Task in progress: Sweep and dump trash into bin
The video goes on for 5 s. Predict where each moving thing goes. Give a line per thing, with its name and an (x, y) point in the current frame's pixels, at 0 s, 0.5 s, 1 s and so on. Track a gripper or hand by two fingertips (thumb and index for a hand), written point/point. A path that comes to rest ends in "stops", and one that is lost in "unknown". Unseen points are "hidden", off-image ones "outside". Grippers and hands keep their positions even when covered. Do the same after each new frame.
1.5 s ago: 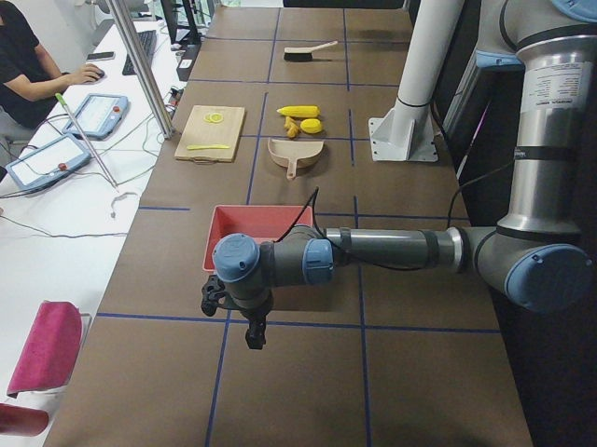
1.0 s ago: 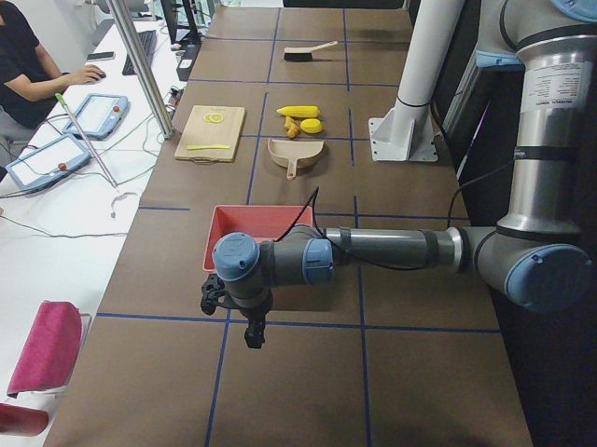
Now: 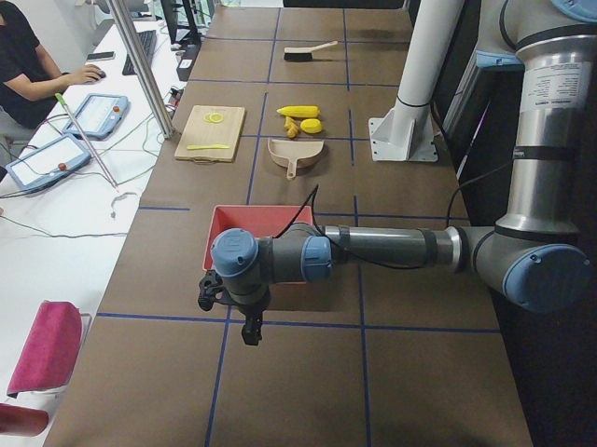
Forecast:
hand on the left: outside outside outside outside outside outside (93, 53)/(100, 50) (119, 43)/(128, 40) stops
robot's left gripper: (259, 337)/(265, 302) (258, 336)/(265, 301) (251, 323)/(260, 289) (236, 270)/(253, 243) (232, 215)/(253, 195) (229, 172)/(255, 161) (249, 145)/(275, 137) (269, 140)/(294, 136) (277, 144)/(302, 142) (281, 144)/(305, 143) (282, 144)/(306, 142)
robot's right gripper: (303, 1)/outside (302, 1)/outside (302, 1)/outside (301, 0)/outside (299, 3)/outside (294, 4)/outside (294, 5)/outside (295, 7)/(297, 1) (298, 19)/(301, 12) (311, 35)/(314, 27) (318, 51)/(321, 43)

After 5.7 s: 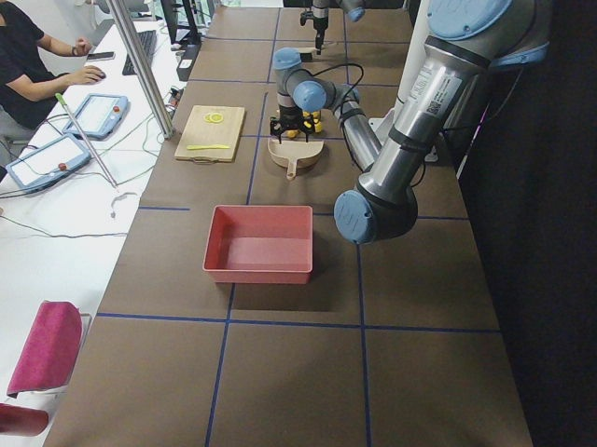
hand brush with black bristles: (305, 52) (305, 51) (305, 50) (304, 49) (301, 48) (298, 46) stops
hand on the left: (86, 52)/(91, 48) (84, 62)/(90, 60) (84, 62)/(90, 60) (85, 61)/(91, 60) (85, 61)/(91, 60) (85, 61)/(91, 60) (84, 63)/(90, 61) (81, 68)/(88, 66) (78, 72)/(86, 70) stops
robot's left gripper: (282, 142)/(306, 141) (282, 141)/(306, 140) (282, 142)/(306, 140) (281, 149)/(305, 148) (277, 159)/(300, 158) (278, 165)/(301, 163) (282, 168)/(304, 166) (281, 170)/(302, 169) (285, 172)/(298, 172) (283, 173)/(291, 173) (287, 170)/(295, 170)

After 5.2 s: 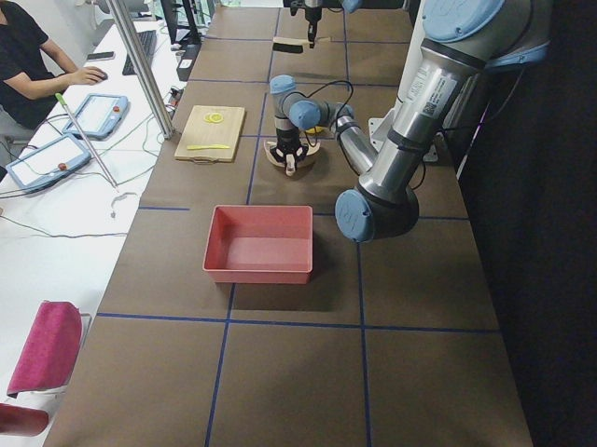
hand brush with black bristles: (296, 44) (295, 48) (294, 52) (294, 58) (301, 68) (306, 77) (310, 86) (313, 95) (313, 102) (311, 109) (308, 118)
robot's right gripper: (313, 48)/(314, 45) (311, 49)/(312, 46) (310, 52)/(311, 49) (313, 61)/(314, 58) (323, 74)/(323, 70) (333, 86)/(333, 82) (335, 95)/(335, 91) (336, 100)/(336, 96) (337, 106)/(337, 102) (333, 116)/(334, 112) (333, 120)/(333, 117)

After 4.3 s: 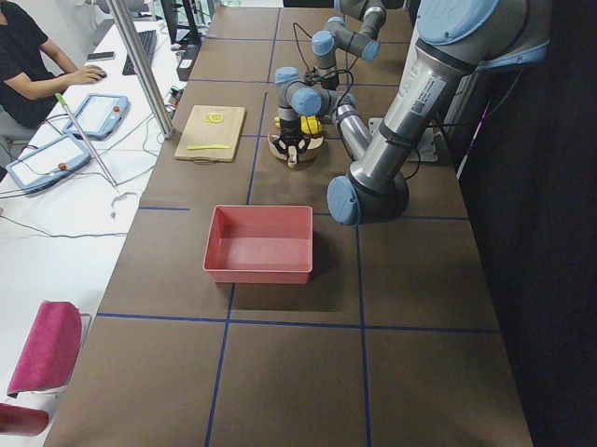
beige dustpan: (295, 149) (295, 147) (295, 146) (295, 146) (294, 146) (294, 146) (293, 145) (293, 142) (292, 138) (289, 134) (280, 127)
hand brush with black bristles: (312, 106) (309, 115) (307, 121) (305, 122) (304, 120) (302, 116) (301, 111) (300, 102) (300, 92) (299, 82) (297, 74)
yellow toy corn cob: (296, 121) (293, 127) (291, 132) (290, 134) (289, 135) (288, 134) (287, 134) (286, 132) (286, 129) (282, 124) (273, 116)
yellow oval toy potato: (311, 128) (311, 135) (310, 140) (307, 141) (304, 142) (302, 142) (300, 142) (299, 139) (299, 135) (296, 130) (290, 123)
tan toy ginger root: hidden hidden (288, 143) (288, 143) (287, 143) (286, 143) (285, 143) (284, 140) (284, 137) (280, 132) (272, 125)
hand on the left: (76, 75)/(85, 74) (76, 75)/(85, 74) (76, 75)/(85, 74) (76, 75)/(85, 74) (76, 75)/(85, 74) (76, 75)/(85, 74) (76, 75)/(85, 74) (73, 73)/(80, 73) (68, 71)/(74, 72) (57, 61)/(62, 61) (33, 36)/(37, 33)
robot's left gripper: (290, 162)/(298, 162) (290, 161)/(298, 161) (290, 160)/(298, 160) (289, 159)/(297, 159) (291, 160)/(299, 160) (290, 160)/(297, 160) (288, 160)/(296, 160) (291, 157)/(299, 157) (291, 156)/(299, 155) (288, 151)/(296, 150) (279, 148)/(287, 147)
robot's right gripper: (335, 113)/(335, 109) (333, 119)/(333, 115) (333, 124)/(333, 120) (332, 127)/(332, 123) (330, 130)/(330, 126) (327, 128)/(327, 124) (324, 120)/(324, 116) (321, 113)/(321, 110) (319, 100)/(319, 97) (318, 84)/(319, 81) (314, 73)/(315, 69)

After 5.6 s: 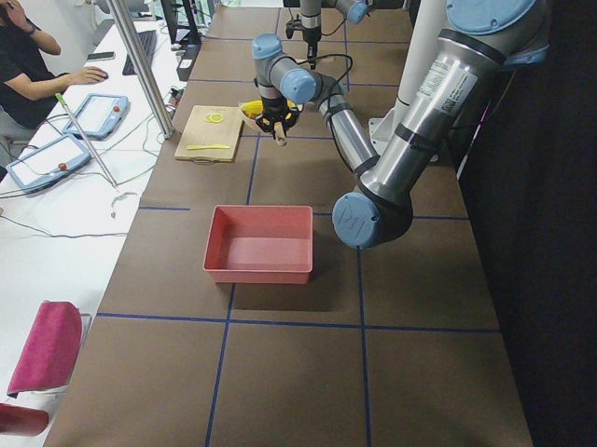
beige dustpan: (270, 119) (262, 130) (255, 142) (247, 171) (237, 206) (230, 235) (228, 252) (232, 258) (242, 258) (246, 255) (240, 249)
hand brush with black bristles: (295, 63) (294, 57) (293, 52) (294, 47) (296, 43) (298, 40) (298, 40) (299, 40) (302, 41) stops
yellow toy corn cob: (263, 107) (255, 118) (247, 130) (237, 158) (226, 192) (218, 221) (215, 236) (231, 238) (259, 232) (277, 228) (278, 228)
yellow oval toy potato: (283, 114) (276, 124) (270, 135) (264, 164) (259, 198) (255, 223) hidden hidden hidden (261, 245) (258, 241)
tan toy ginger root: (262, 116) (254, 129) (246, 141) (236, 171) (226, 206) (218, 236) (215, 249) hidden hidden hidden hidden
hand on the left: (6, 8)/(9, 1) (7, 8)/(11, 1) (9, 7)/(13, 1) (14, 10)/(18, 6) (21, 15)/(24, 11) (33, 27)/(37, 25) (65, 59)/(72, 57) (75, 73)/(84, 72) (71, 74)/(80, 74) stops
robot's left gripper: (275, 138)/(284, 136) (278, 144)/(287, 142) (271, 164)/(281, 161) (261, 195)/(272, 191) (251, 242)/(262, 237) (248, 276)/(260, 271) (245, 288)/(258, 283) (247, 287)/(260, 283) (250, 284)/(263, 282) (254, 273)/(268, 272) (253, 270)/(267, 270)
robot's right gripper: (314, 69)/(315, 65) (314, 63)/(315, 60) (311, 57)/(312, 53) (317, 47)/(317, 44) (317, 44)/(317, 40) (317, 43)/(318, 40) (317, 43)/(318, 40) (318, 43)/(318, 39) (319, 43)/(320, 39) stops

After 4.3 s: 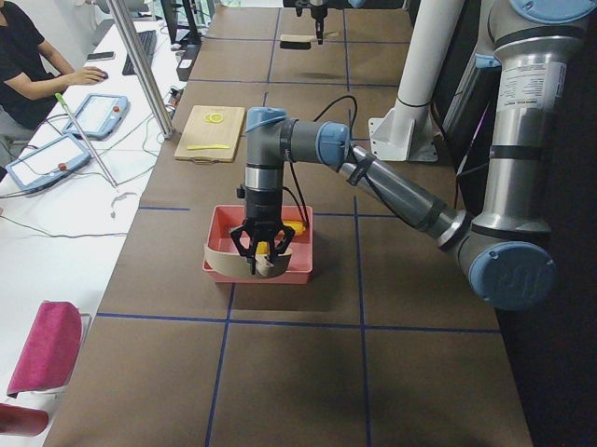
beige dustpan: (248, 257) (242, 251) (237, 245) (232, 235) (229, 213) (227, 190) (232, 174) (239, 164) (251, 155) (278, 145) (291, 144)
hand brush with black bristles: (303, 41) (304, 41) (305, 41) (306, 42) (308, 47) (311, 52) stops
yellow oval toy potato: (262, 247) (259, 243) (257, 239) stops
hand on the right: (97, 72)/(108, 75) (97, 72)/(108, 75) (97, 72)/(108, 75) (97, 72)/(108, 75) (96, 71)/(107, 75) (96, 71)/(106, 75) (42, 16)/(49, 14) (27, 10)/(41, 11) (18, 11)/(38, 15) (14, 5)/(33, 4) (22, 2)/(41, 1)
robot's left gripper: (254, 275)/(268, 274) (254, 272)/(268, 271) (245, 260)/(259, 260) (240, 235)/(253, 234) (242, 218)/(254, 217) (247, 208)/(258, 206) (250, 190)/(261, 187) (255, 183)/(266, 181) (263, 171)/(273, 169) (280, 161)/(289, 160) (289, 163)/(298, 162)
robot's right gripper: (322, 43)/(322, 40) (322, 44)/(323, 41) (324, 43)/(324, 40) (323, 48)/(323, 45) (322, 53)/(322, 50) (327, 53)/(328, 51) (330, 54)/(330, 52) (329, 55)/(329, 51) (321, 49)/(323, 41) (307, 34)/(311, 28) (301, 28)/(305, 23)

